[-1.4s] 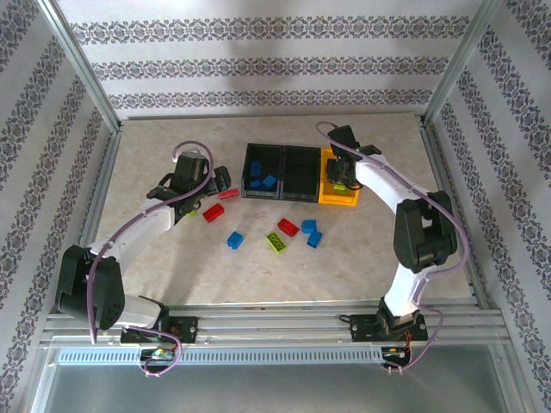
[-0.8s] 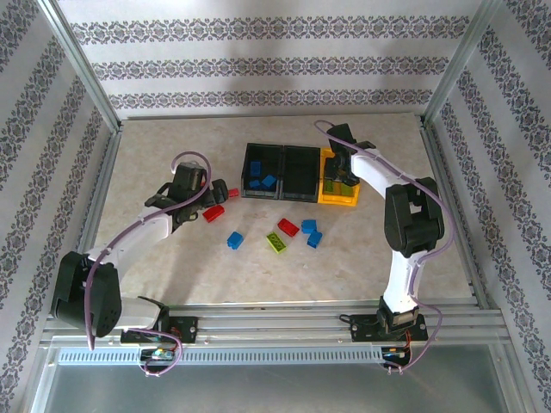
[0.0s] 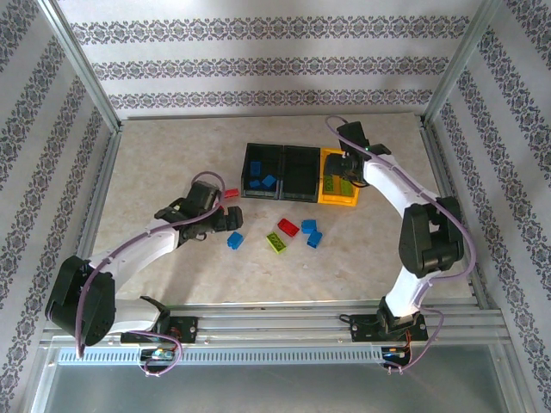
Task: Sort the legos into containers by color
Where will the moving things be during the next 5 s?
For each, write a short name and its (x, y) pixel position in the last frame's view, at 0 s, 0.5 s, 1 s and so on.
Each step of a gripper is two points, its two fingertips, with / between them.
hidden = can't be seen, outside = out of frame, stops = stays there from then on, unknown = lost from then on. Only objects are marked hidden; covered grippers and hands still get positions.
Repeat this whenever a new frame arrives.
blue square lego brick: (235, 240) hidden hidden hidden hidden hidden hidden hidden (268, 167) stops
robot's left gripper: (208, 221)/(237, 218) (224, 241)/(249, 243) (225, 242)/(245, 246) (225, 237)/(237, 239) (224, 239)/(236, 241) (226, 240)/(235, 241) (245, 200)/(255, 201) (253, 160)/(262, 161) (256, 155)/(268, 156) (252, 158)/(267, 160) (216, 169)/(245, 164)
robot's right gripper: (332, 169)/(355, 174) (329, 178)/(357, 184) (329, 182)/(358, 189) (329, 184)/(358, 190) (328, 182)/(358, 189) (326, 183)/(356, 189) (313, 196)/(341, 200) (311, 198)/(338, 202) (309, 198)/(337, 202) (303, 205)/(328, 207) (288, 216)/(306, 215)

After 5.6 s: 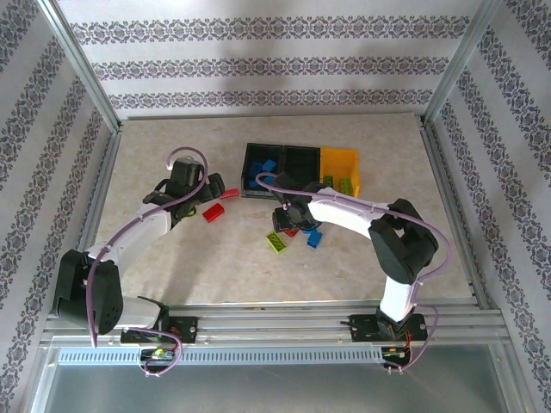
red rectangular lego brick: (288, 227) (288, 227) (287, 226) (287, 226) (286, 224) (285, 220) (302, 177) (302, 171) (296, 175) stops
robot's left gripper: (188, 193)/(216, 183) (185, 196)/(214, 186) (185, 196)/(213, 186) (184, 196)/(212, 186) (184, 197)/(212, 186) (182, 198)/(209, 187) (179, 198)/(206, 186) (177, 198)/(205, 186) (178, 198)/(206, 188) (188, 191)/(214, 185) (192, 183)/(212, 179)
robot's right gripper: (281, 226)/(297, 224) (281, 228)/(297, 225) (280, 227)/(293, 224) (279, 229)/(297, 225) (279, 228)/(292, 225) (280, 223)/(288, 221) (296, 173)/(305, 173) (298, 168)/(307, 167) (294, 172)/(308, 171) (293, 168)/(318, 167) (304, 173)/(335, 174)

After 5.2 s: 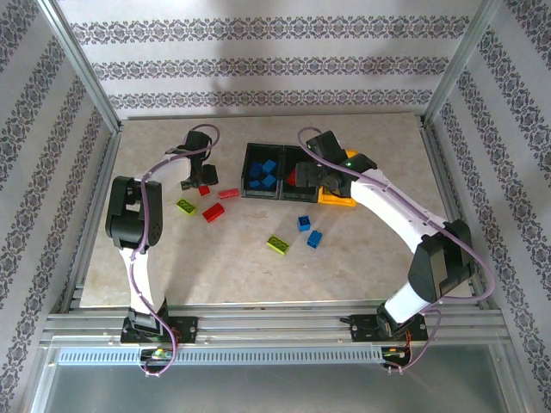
small red square lego brick: (203, 188) (202, 189) (201, 191) (201, 192) hidden hidden hidden hidden (301, 182) hidden (304, 182)
robot's left gripper: (192, 184)/(210, 181) (193, 190)/(207, 187) (196, 190)/(205, 188) (196, 187)/(204, 186) (219, 171)/(227, 171) (258, 173)/(267, 174) (297, 171)/(305, 173) (300, 172)/(308, 175) (296, 173)/(309, 178) (291, 168)/(308, 174) (250, 166)/(276, 172)
robot's right gripper: (305, 175)/(337, 176) (305, 175)/(337, 177) (304, 175)/(336, 177) (305, 176)/(337, 179) (314, 182)/(346, 187) (332, 189)/(364, 197) (350, 192)/(381, 204) (352, 193)/(383, 206) (351, 193)/(382, 206) (351, 193)/(382, 206) (336, 193)/(368, 203)

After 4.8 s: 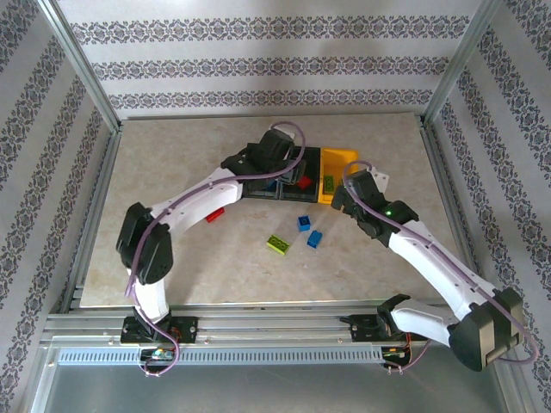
red rectangular lego brick: (214, 213) (214, 213) (214, 213) (214, 213) (214, 213) (214, 212) (214, 209) (243, 187) (285, 166) (303, 160) (306, 160)
robot's left gripper: (274, 159)/(297, 166) (208, 185)/(239, 188) (193, 206)/(219, 211) (203, 209)/(223, 213) (201, 211)/(221, 215) (209, 213)/(219, 214) (211, 211)/(219, 212) (231, 191)/(240, 191) (284, 169)/(292, 171) (298, 160)/(306, 162) (296, 167)/(308, 169)
robot's right gripper: (344, 195)/(375, 206) (326, 190)/(358, 198) (321, 189)/(353, 196) (322, 189)/(354, 196) (322, 189)/(354, 196) (322, 189)/(354, 196) (322, 190)/(354, 196) (325, 189)/(357, 196) (334, 191)/(366, 199) stops

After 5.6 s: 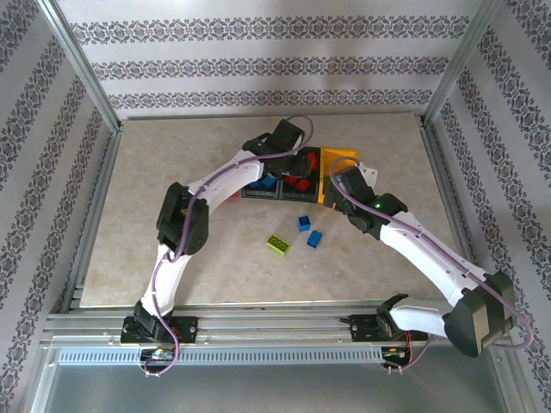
blue square lego brick: (304, 224) (304, 224) hidden (304, 224) hidden hidden hidden hidden hidden (262, 176) (262, 176)
robot's left gripper: (292, 166)/(305, 169) (257, 169)/(280, 171) (203, 187)/(233, 182) (185, 209)/(214, 200) (182, 211)/(211, 201) (180, 214)/(208, 202) (178, 214)/(206, 202) (176, 214)/(204, 202) (176, 215)/(203, 203) (174, 217)/(201, 205) (169, 215)/(196, 201)
robot's right gripper: (335, 193)/(367, 202) (311, 212)/(341, 216) (295, 221)/(320, 222) (294, 221)/(315, 220) (293, 226)/(309, 224) (292, 223)/(302, 222) (272, 193)/(281, 192) (257, 171)/(266, 169) (258, 168)/(270, 165) (256, 168)/(272, 164) (261, 166)/(290, 162)

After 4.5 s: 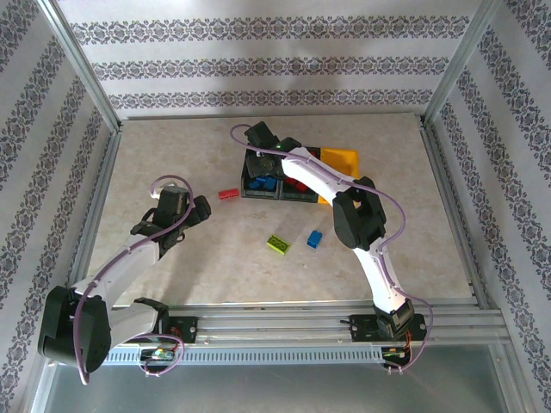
lime green lego brick: hidden hidden (186, 206) (186, 206) (185, 207) (184, 208) (228, 192) (272, 175) (311, 161) (334, 167) (337, 184)
robot's left gripper: (174, 217)/(201, 205) (169, 215)/(196, 201) (174, 207)/(199, 196) (174, 212)/(194, 204) (178, 211)/(191, 207) (181, 213)/(189, 210) (188, 206)/(196, 203) (254, 178)/(262, 177) (313, 163)/(321, 164) (331, 167)/(340, 168) (329, 169)/(344, 170)
robot's right gripper: (256, 168)/(273, 164) (261, 166)/(290, 162) (288, 182)/(320, 181) (301, 188)/(333, 190) (302, 188)/(334, 190) (305, 188)/(337, 191) (309, 189)/(341, 194) (324, 187)/(356, 195) (352, 188)/(384, 201) (362, 193)/(393, 208) (363, 192)/(393, 208)

